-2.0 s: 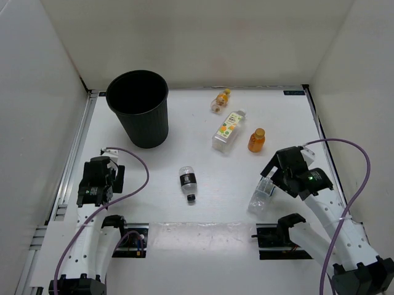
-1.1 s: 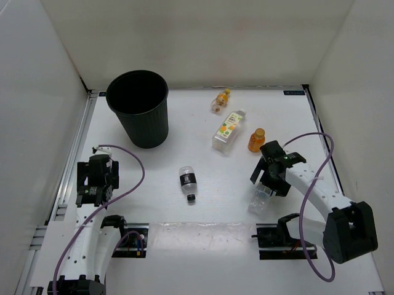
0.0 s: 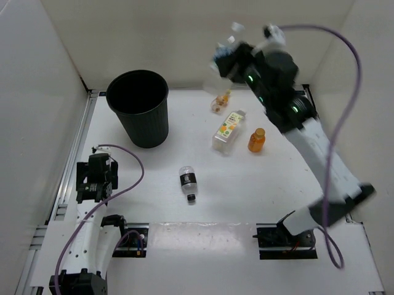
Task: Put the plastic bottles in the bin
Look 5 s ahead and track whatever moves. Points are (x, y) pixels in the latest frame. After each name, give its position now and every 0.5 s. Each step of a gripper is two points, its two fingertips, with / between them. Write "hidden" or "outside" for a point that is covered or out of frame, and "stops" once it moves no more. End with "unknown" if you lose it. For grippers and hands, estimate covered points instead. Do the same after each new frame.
clear water bottle with blue label: (223, 60) (139, 69) (138, 88) (141, 109) hidden (142, 114) stops
small bottle with black label: (188, 183) (188, 183) (188, 183) (188, 183) (188, 183) (188, 183) hidden hidden hidden hidden (127, 76)
robot's left gripper: (82, 183)/(105, 182) (81, 182)/(104, 182) (82, 181)/(105, 182) (94, 159)/(116, 172) (129, 105)/(139, 128) (175, 168)/(162, 186) (196, 174)/(179, 187) (194, 182)/(181, 191) (216, 157)/(208, 171) (167, 54)/(183, 66) (118, 60)/(136, 65)
robot's right gripper: (216, 59)/(230, 62) (134, 67)/(146, 61) (129, 86)/(144, 77) (134, 77)/(154, 65) (227, 95)/(253, 87) (243, 129)/(267, 126) (244, 138)/(268, 136) (251, 144)/(275, 144) (253, 143)/(277, 145) (255, 135)/(280, 139) (251, 143)/(274, 149)

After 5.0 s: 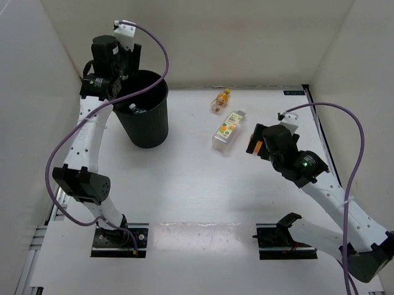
small bottle with black label: (125, 73) (148, 106) stops
short orange bottle: (257, 141) (257, 141) (257, 141) (258, 142) (255, 133) (198, 69) (146, 89) hidden hidden hidden hidden
robot's left gripper: (116, 56)/(135, 61) (126, 78)/(147, 83) (102, 74)/(127, 79) (83, 124)/(109, 129) (72, 130)/(99, 133) (68, 145)/(95, 145) (71, 149)/(97, 149) (75, 149)/(101, 150) (74, 105)/(101, 114) (196, 88)/(210, 105) (233, 113)/(246, 126)
robot's right gripper: (251, 143)/(274, 149) (249, 150)/(271, 156) (251, 140)/(272, 146) (249, 140)/(267, 144) (256, 140)/(271, 143) (184, 61)/(198, 61) (128, 96)/(138, 94) (128, 76)/(145, 72) (209, 70)/(233, 70) (276, 141)/(298, 152) (284, 160)/(305, 174)

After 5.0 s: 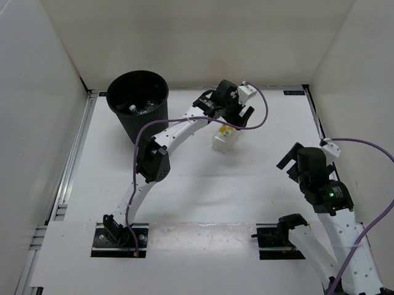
large clear bottle with fruit label: (228, 130) (229, 129) (229, 128) (229, 128) (229, 125) (196, 44) (154, 71) (139, 90) (137, 92) stops
robot's left gripper: (233, 113)/(246, 125) (228, 117)/(241, 129) (227, 120)/(239, 133) (222, 128)/(233, 140) (223, 129)/(233, 141) (171, 41)/(193, 55) (125, 78)/(144, 85) (128, 86)/(147, 93) (125, 72)/(147, 79) (210, 70)/(226, 82) (215, 90)/(230, 100)
robot's right gripper: (284, 160)/(305, 174) (282, 163)/(303, 176) (281, 164)/(303, 176) (281, 164)/(304, 176) (281, 164)/(304, 175) (276, 154)/(297, 167) (264, 153)/(285, 163) (265, 158)/(286, 168) (262, 157)/(283, 167) (270, 156)/(290, 168) (275, 165)/(296, 177)

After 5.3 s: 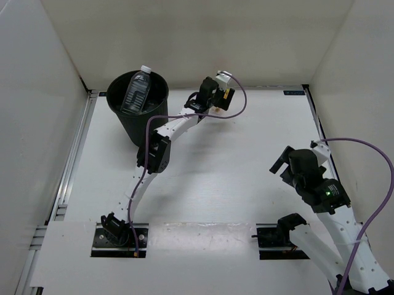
large clear bottle with fruit label: (136, 92) (136, 92) (136, 92) (136, 92) (136, 92) (136, 92) (134, 93) (129, 95) (129, 95) (129, 95) hidden
black bin: (139, 109) (139, 109) (139, 109) (139, 109) (139, 109) (139, 109) (135, 109) (129, 109) stops
robot's left gripper: (214, 92)/(229, 100) (214, 94)/(229, 101) (213, 103)/(228, 109) (210, 108)/(223, 115) (223, 113)/(235, 124) (211, 111)/(225, 121) (197, 108)/(213, 116) (175, 120)/(191, 126) (176, 123)/(191, 129) (179, 123)/(193, 129) (201, 94)/(208, 104)
robot's right gripper: (275, 165)/(296, 177) (275, 163)/(296, 176) (275, 163)/(297, 175) (276, 163)/(299, 175) (274, 162)/(297, 172) (259, 128)/(279, 137) (230, 96)/(247, 100) (218, 104)/(235, 105) (223, 109)/(234, 109) (225, 111)/(237, 110) (224, 109)/(238, 105)

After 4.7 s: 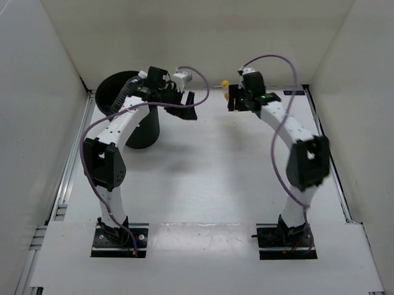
small bottle with yellow cap: (230, 93) (215, 97) (207, 106) (201, 112) (173, 87) (146, 86) (133, 105) (140, 106) stops
robot's left gripper: (183, 112)/(196, 118) (207, 92)/(210, 104) (212, 95)/(214, 109) (210, 100)/(211, 107) (183, 71)/(190, 78) (125, 65)/(137, 70) (113, 80)/(135, 88) (74, 46)/(104, 50) (64, 148)/(89, 145) (74, 174)/(98, 171) (74, 174)/(98, 171)
robot's right gripper: (229, 106)/(242, 105) (213, 115)/(226, 110) (202, 124)/(215, 115) (198, 126)/(212, 117) (196, 119)/(217, 109) (203, 123)/(224, 115) (206, 124)/(228, 117) (221, 123)/(244, 119) (285, 138)/(307, 150) (281, 148)/(301, 162) (281, 148)/(300, 162)

